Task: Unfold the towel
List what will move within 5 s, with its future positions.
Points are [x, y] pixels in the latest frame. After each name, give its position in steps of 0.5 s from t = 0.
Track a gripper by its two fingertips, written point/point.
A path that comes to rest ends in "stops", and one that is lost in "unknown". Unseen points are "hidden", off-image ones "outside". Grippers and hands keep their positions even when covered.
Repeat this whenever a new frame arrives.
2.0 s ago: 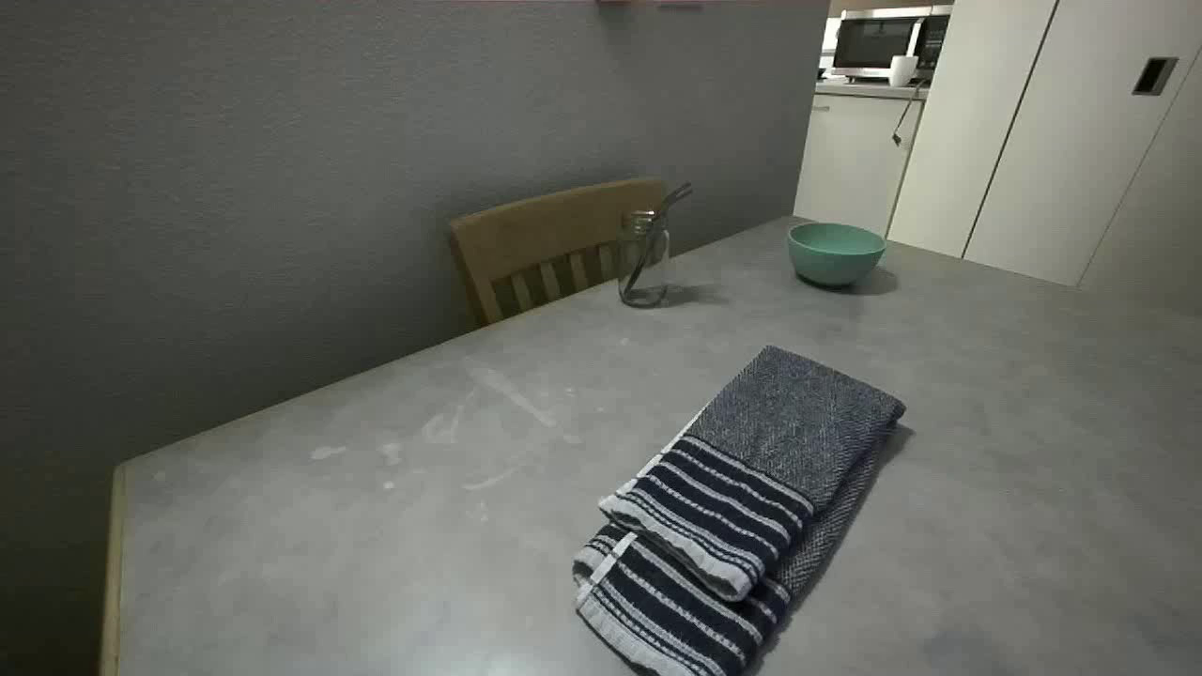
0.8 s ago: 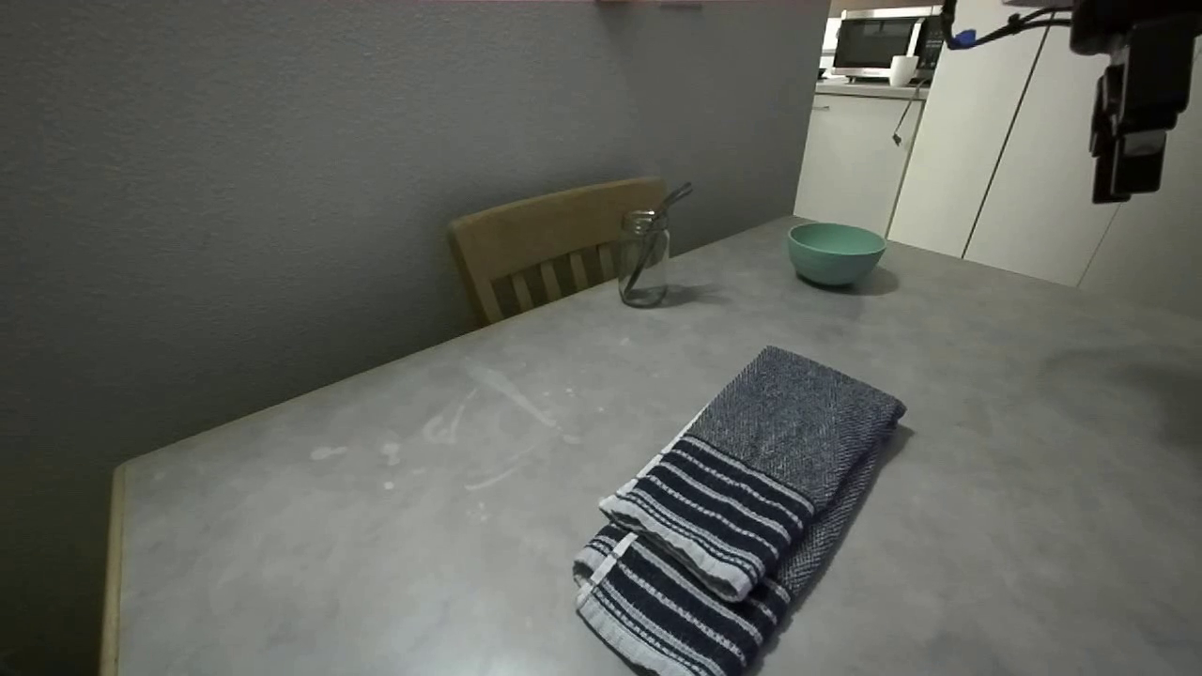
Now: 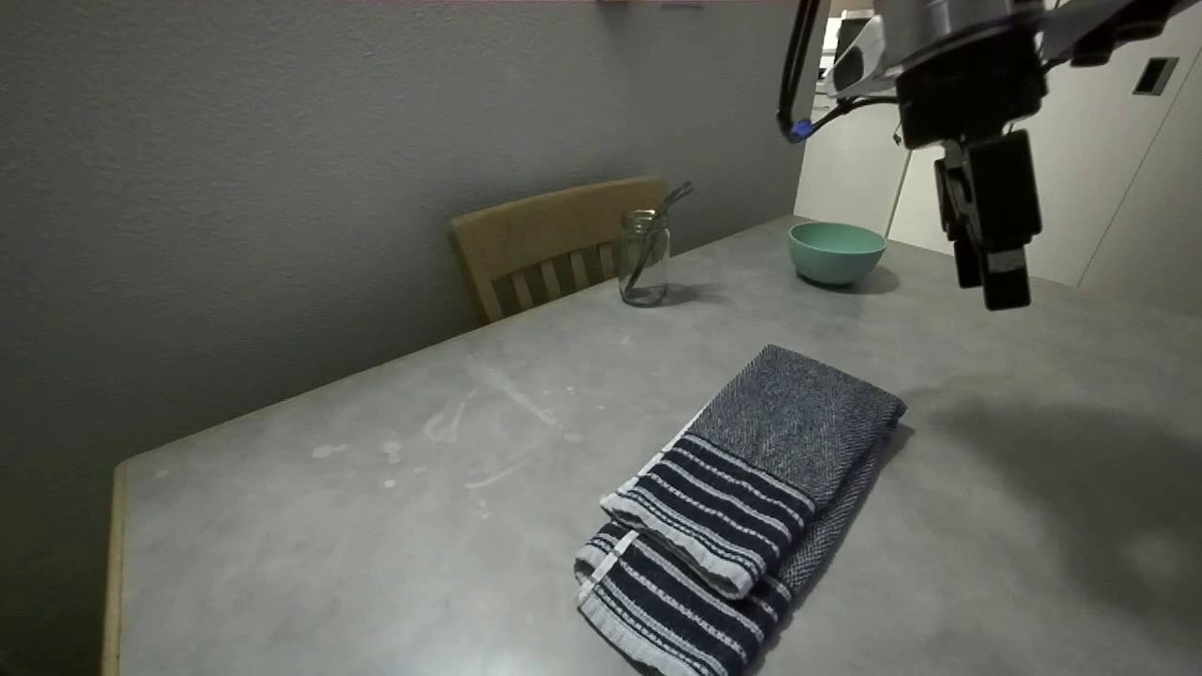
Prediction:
gripper: [971, 285]/[1003, 306] [947, 302]/[976, 326] [876, 369]/[903, 417] [868, 377]/[893, 426] [839, 425]/[859, 485] [807, 458]/[814, 526] [762, 471]/[735, 554] [736, 481]/[690, 577] [720, 506]/[673, 602] [740, 497]/[696, 602] [733, 500]/[687, 604]

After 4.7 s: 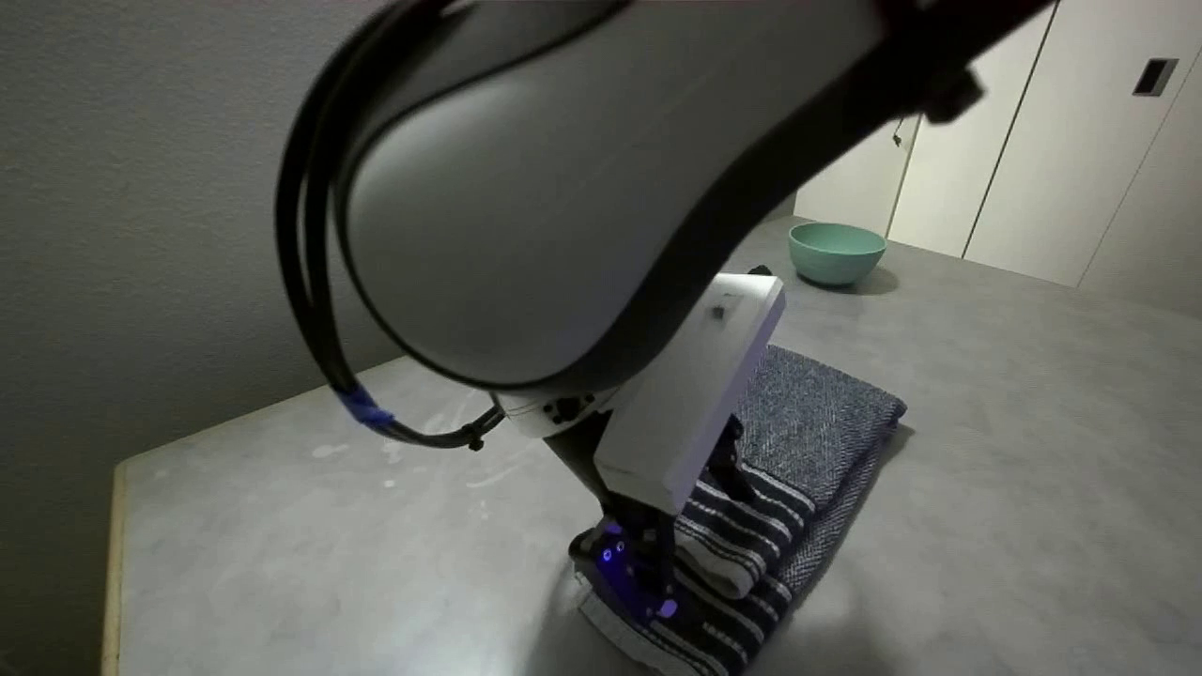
blue striped towel: [742, 503] [744, 495] [747, 487] [749, 478] [751, 473] [754, 469] [755, 468] [755, 468] [755, 468] [752, 468] [687, 480]
gripper: [737, 501]/[691, 608] [735, 498]/[688, 600] [725, 473]/[676, 568] [723, 438]/[676, 524] [720, 430]/[672, 516] [726, 419]/[679, 503] [741, 415]/[695, 501] [748, 428]/[714, 494] [739, 455]/[729, 473] [730, 460]/[727, 466] [651, 474]/[648, 480]

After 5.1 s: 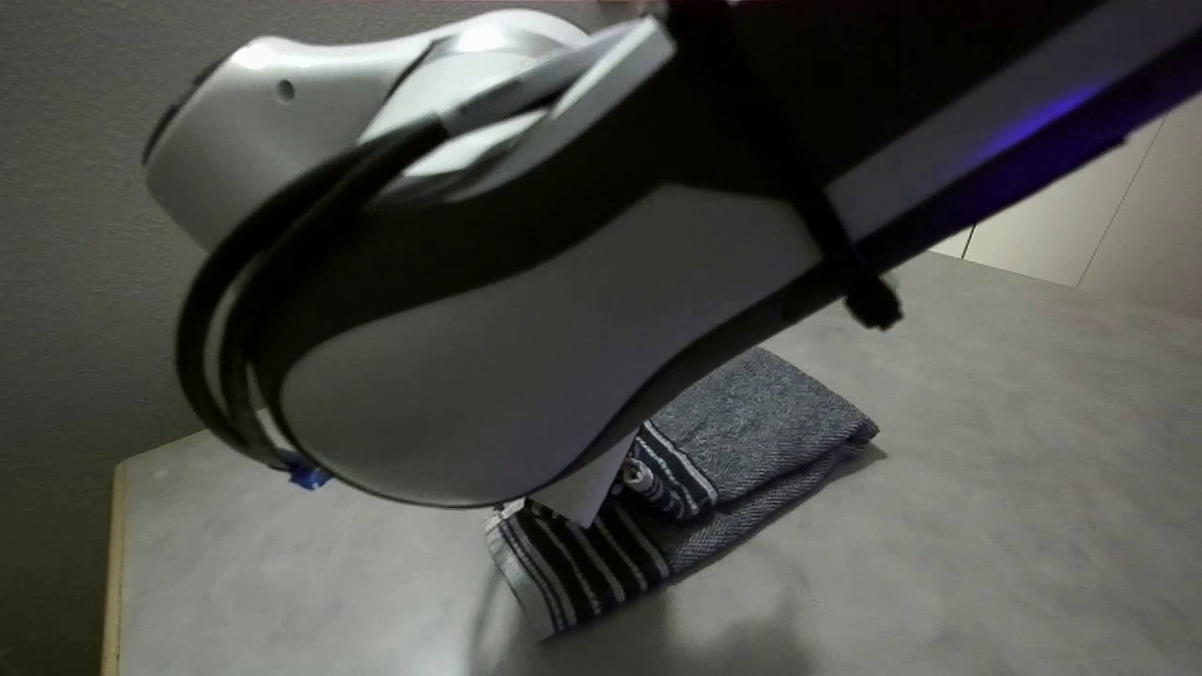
blue striped towel: [676, 483] [595, 503] [577, 476] [577, 465] [610, 469] [637, 460] [676, 442] [718, 428] [730, 428] [725, 433] [721, 438]
gripper: [636, 477]/[633, 483] [540, 493]/[537, 500] [532, 439]/[530, 444] [578, 397]/[576, 402] [748, 373]/[749, 378] [803, 328]/[802, 333] [892, 309]/[890, 314] [950, 264]/[951, 268] [943, 265]/[952, 287] [949, 238]/[954, 295] [943, 295]/[947, 346]

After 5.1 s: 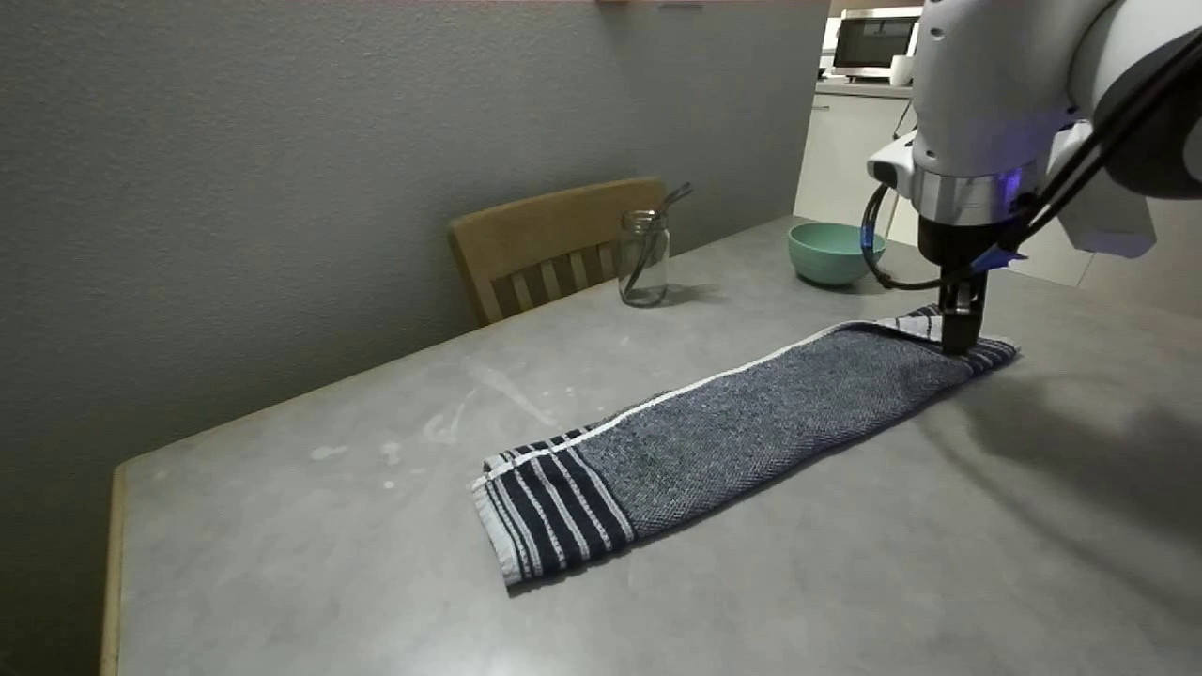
gripper: [951, 310]/[952, 351] [976, 338]/[973, 343] [975, 339]/[970, 345] [967, 330]/[966, 330] [978, 328]/[978, 328] [1019, 321]/[997, 341] [1023, 306]/[970, 348] [1016, 302]/[949, 340] [1001, 296]/[932, 332] [994, 293]/[925, 328] [992, 270]/[922, 305]

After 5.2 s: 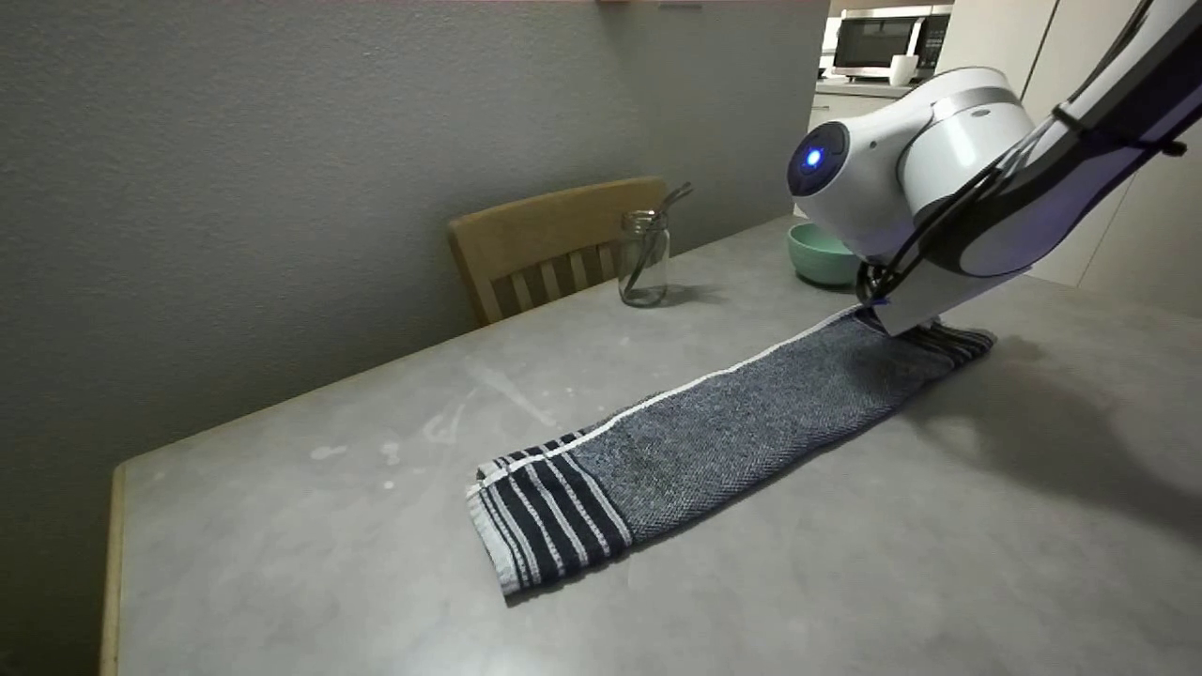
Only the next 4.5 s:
gripper: [988, 266]/[920, 303] [961, 270]/[897, 311] [965, 287]/[904, 330] [976, 287]/[916, 332] [961, 264]/[906, 312] [968, 248]/[916, 297] [967, 232]/[913, 283] [938, 218]/[883, 279] [945, 172]/[889, 237] [933, 159]/[877, 217]

